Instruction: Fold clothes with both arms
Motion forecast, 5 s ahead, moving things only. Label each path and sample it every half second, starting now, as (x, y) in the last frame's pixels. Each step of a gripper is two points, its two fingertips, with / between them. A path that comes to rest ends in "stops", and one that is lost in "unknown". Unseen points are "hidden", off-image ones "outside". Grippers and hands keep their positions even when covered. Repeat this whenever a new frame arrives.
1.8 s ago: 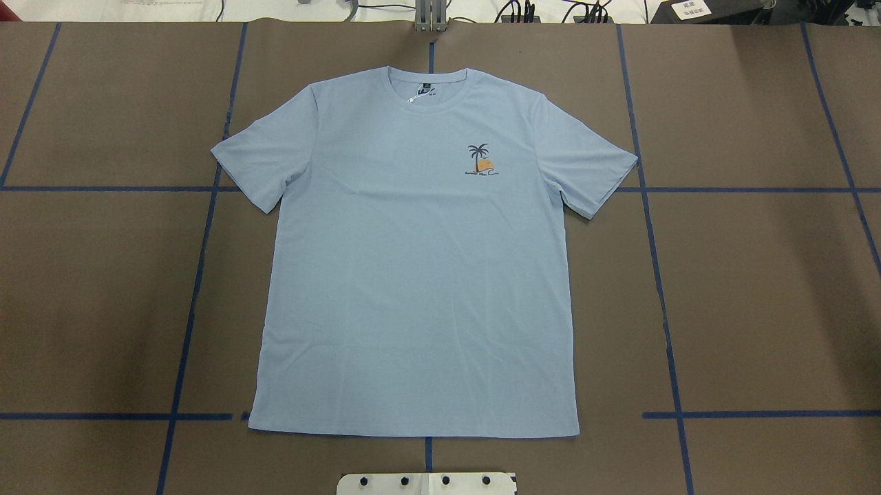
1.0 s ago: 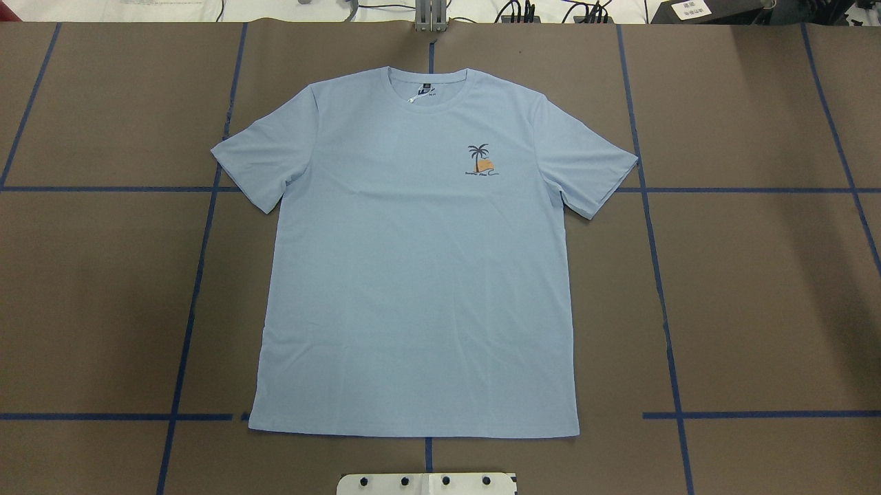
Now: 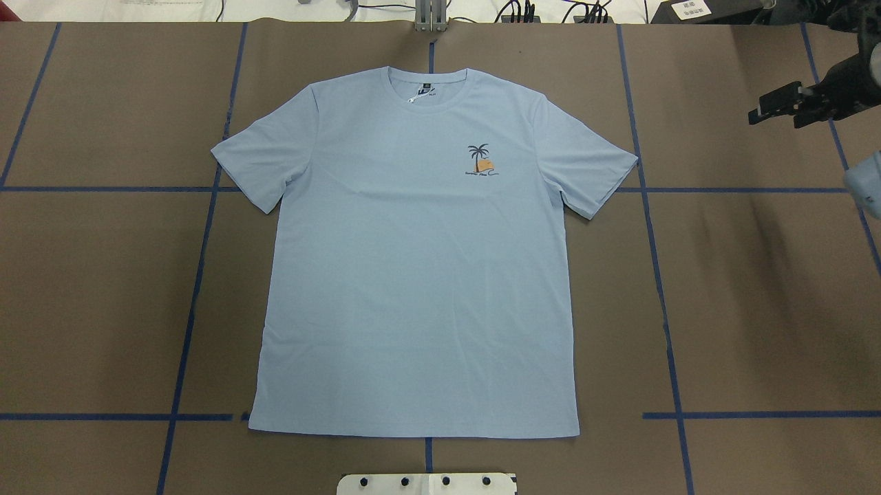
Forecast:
robot's left gripper: outside outside outside outside outside outside outside outside outside outside (36, 66)/(86, 68)
robot's right gripper: (746, 122)/(789, 125) (654, 143)/(694, 145) (617, 152)/(658, 152) (614, 161)/(652, 161) (614, 163)/(640, 162) (616, 159)/(618, 159) (598, 148)/(598, 148) (528, 141)/(528, 141) (480, 120)/(481, 120) (460, 119)/(491, 118) (482, 127)/(530, 131)

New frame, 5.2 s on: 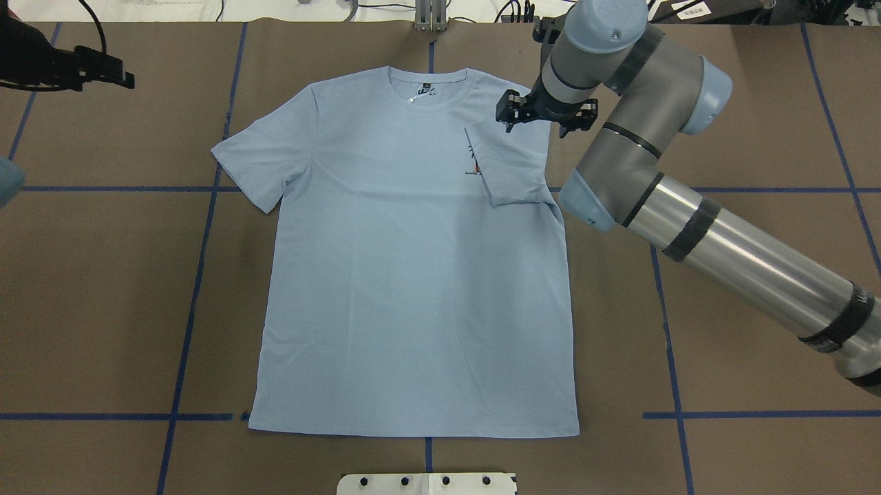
robot's left gripper: (85, 86)/(134, 84) (185, 138)/(231, 127) (198, 142)/(241, 133) (196, 142)/(237, 136) (199, 140)/(239, 135) (200, 145)/(240, 140) (201, 147)/(240, 142) (205, 148)/(239, 144) (215, 147)/(234, 145) (232, 145)/(233, 145) (261, 135)/(262, 135)
robot's right gripper: (510, 128)/(559, 133) (565, 116)/(618, 121) (574, 115)/(629, 121) (572, 116)/(627, 122) stops

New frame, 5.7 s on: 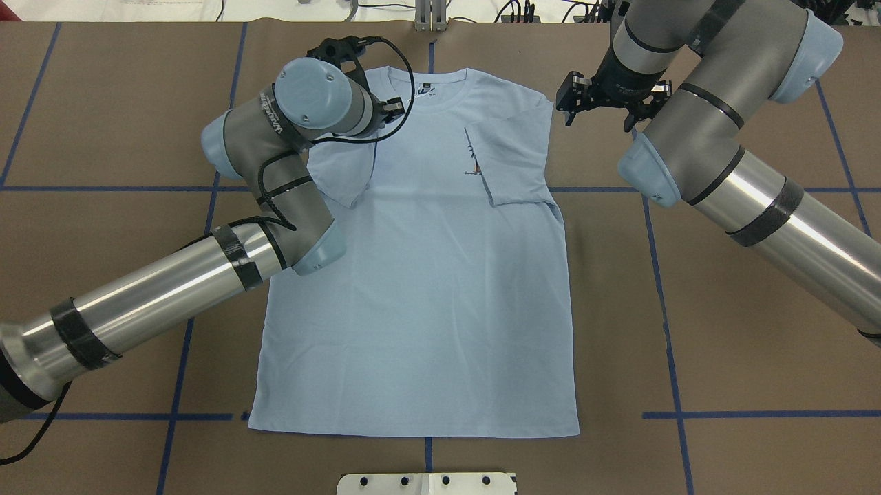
light blue T-shirt: (420, 257) (420, 257) (420, 257) (420, 257) (420, 257) (420, 257) (420, 256) (410, 243) stops
robot's left gripper: (380, 123)/(381, 122) (378, 138)/(406, 130) (356, 118)/(400, 106) (317, 92)/(360, 82) (314, 83)/(355, 74) (316, 83)/(346, 78) (324, 73)/(326, 72) (307, 54)/(309, 54) (294, 52)/(318, 51) (296, 57)/(341, 54) (305, 95)/(348, 92)
robot's right gripper: (569, 123)/(623, 128) (571, 125)/(625, 130) (571, 125)/(624, 131) (571, 126)/(625, 131) (573, 127)/(627, 132) (574, 127)/(627, 132) (574, 128)/(628, 133) (574, 127)/(627, 132) (574, 127)/(628, 132) (573, 126)/(627, 132) (580, 147)/(635, 154)

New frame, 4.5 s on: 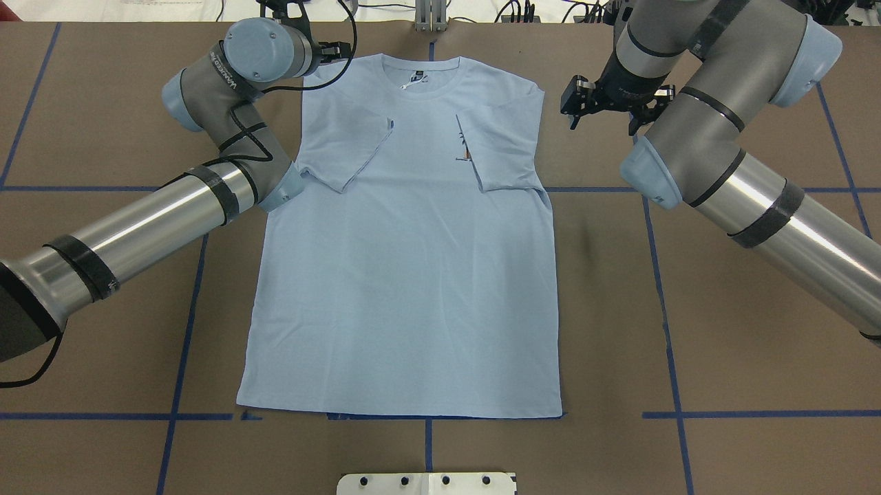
robot's left gripper: (295, 56)/(340, 53) (305, 94)/(348, 91) (266, 134)/(311, 134) (207, 185)/(255, 189) (199, 202)/(247, 211) (205, 204)/(252, 213) (210, 203)/(257, 213) (213, 201)/(261, 210) (219, 198)/(266, 207) (206, 230)/(255, 236) (220, 320)/(271, 319)
robot's right gripper: (573, 126)/(627, 132) (580, 146)/(635, 153) (581, 213)/(638, 221) (554, 302)/(612, 310) (535, 384)/(591, 389) (525, 399)/(579, 403) (529, 400)/(576, 405) (540, 401)/(559, 403) (545, 399)/(547, 399) (536, 395)/(538, 395) (533, 390)/(534, 390)

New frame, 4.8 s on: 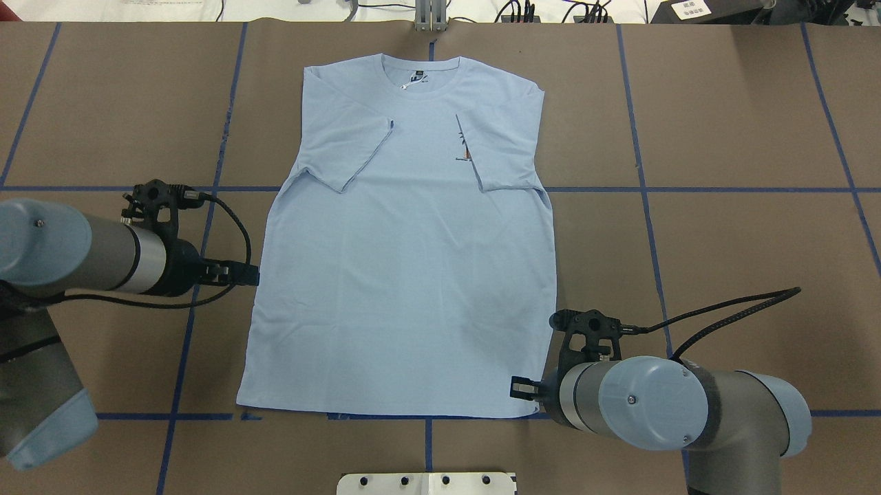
robot's left gripper: (209, 277)/(259, 279) (227, 347)/(280, 346) (227, 366)/(278, 366) (226, 376)/(277, 376) (231, 390)/(278, 390) (241, 392)/(270, 392) (244, 392)/(265, 393) (243, 398)/(265, 398) (247, 401)/(266, 402) (261, 401)/(263, 401) (273, 398)/(274, 398)
robot's right gripper: (533, 392)/(535, 393) (533, 387)/(535, 388) (533, 385)/(535, 385) (534, 382)/(535, 383) (533, 381)/(535, 382) (534, 379)/(535, 380) stops

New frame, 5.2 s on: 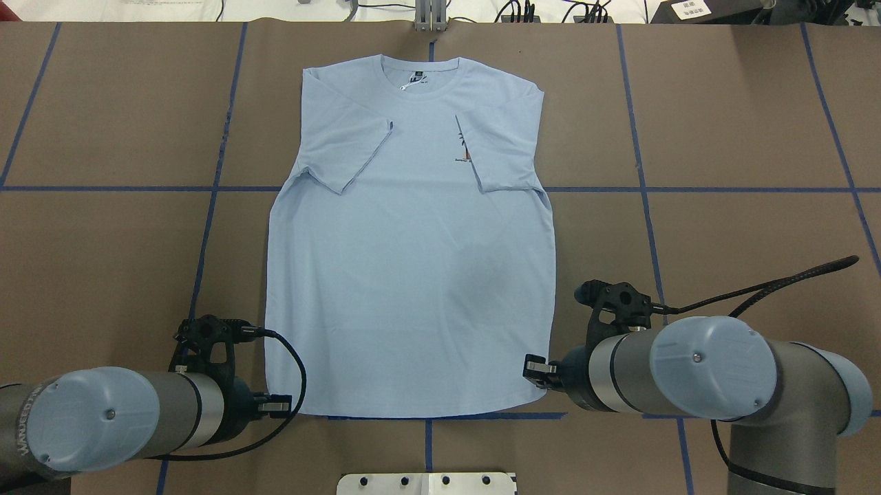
light blue T-shirt: (413, 243) (422, 282) (432, 321) (434, 316) (431, 256) (432, 234) (429, 225) (426, 218) (425, 213) stops
robot's left gripper: (276, 401)/(277, 401) (279, 453)/(280, 453) outside (268, 454)/(269, 455) (283, 302)/(284, 302) (285, 238)/(286, 238) (271, 171)/(272, 171) (287, 145)/(288, 145) (300, 133)/(301, 133) (292, 121)/(293, 121) (294, 122)/(295, 122)
robot's right gripper: (539, 380)/(541, 381) (589, 431)/(591, 431) (623, 465)/(625, 465) (611, 417)/(612, 417) (575, 291)/(576, 292) (573, 188)/(574, 189) (569, 159)/(570, 160) (557, 135)/(558, 136) stops

